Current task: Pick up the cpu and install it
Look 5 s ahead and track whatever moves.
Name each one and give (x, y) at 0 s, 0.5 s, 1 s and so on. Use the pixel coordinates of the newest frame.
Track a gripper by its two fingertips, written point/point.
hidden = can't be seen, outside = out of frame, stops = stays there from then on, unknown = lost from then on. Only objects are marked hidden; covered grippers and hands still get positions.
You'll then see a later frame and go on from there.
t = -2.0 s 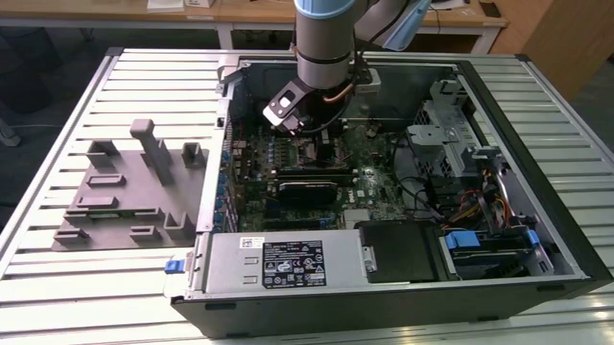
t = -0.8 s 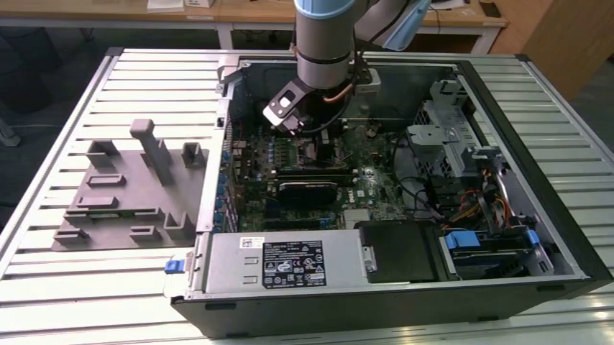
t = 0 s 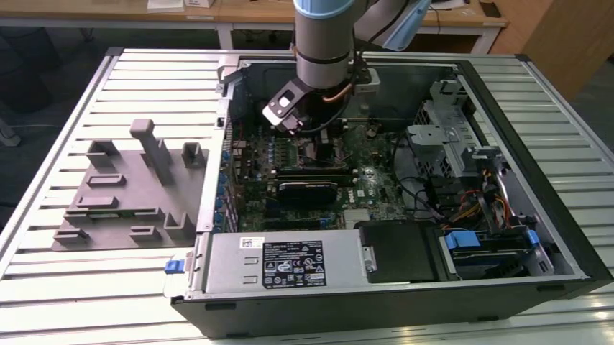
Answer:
gripper: (320, 162)/(317, 145) (320, 162)/(317, 145) (320, 162)/(317, 145) (320, 163)/(317, 144) (320, 163)/(317, 143) (320, 160)/(317, 140) (321, 158)/(318, 137) (321, 157)/(318, 138) (320, 155)/(318, 142) (319, 151)/(319, 146) (319, 149)/(319, 148)

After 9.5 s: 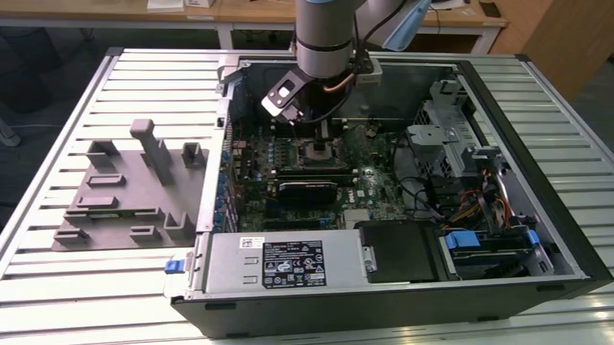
gripper: (319, 149)/(319, 148) (320, 145)/(320, 145) (320, 142)/(320, 141) (321, 138)/(321, 138) (321, 134)/(321, 134) (321, 131)/(321, 130) (321, 130)/(321, 130) (323, 130)/(323, 130) (326, 130)/(326, 130) (328, 130)/(328, 130) (331, 130)/(331, 130)

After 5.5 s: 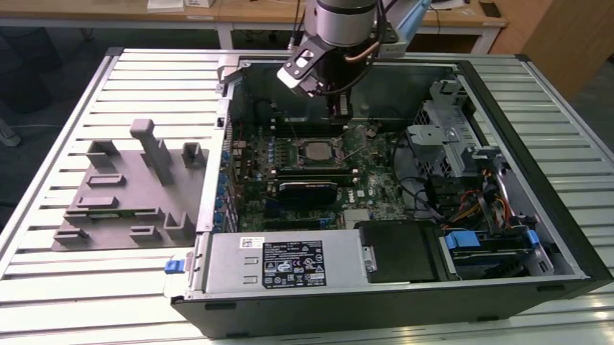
gripper: (335, 130)/(335, 130) (339, 130)/(338, 130) (343, 130)/(343, 130) (348, 130)/(348, 130) (354, 130)/(354, 130) (359, 130)/(359, 130) (365, 130)/(365, 130) (370, 130)/(370, 130) (374, 130)/(374, 130) stops

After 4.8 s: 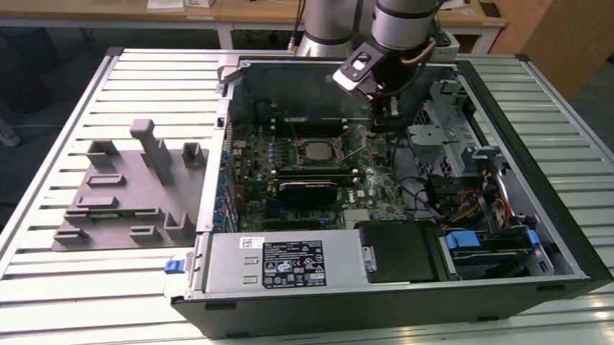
gripper: (376, 131)/(376, 131) (375, 134)/(375, 134) (375, 134)/(375, 134) (374, 136)/(374, 136) (374, 138)/(374, 138) (372, 138)/(372, 138) (369, 139)/(369, 138) (366, 139)/(366, 138) (363, 139)/(363, 139) (360, 139)/(360, 139) (355, 139)/(355, 139)

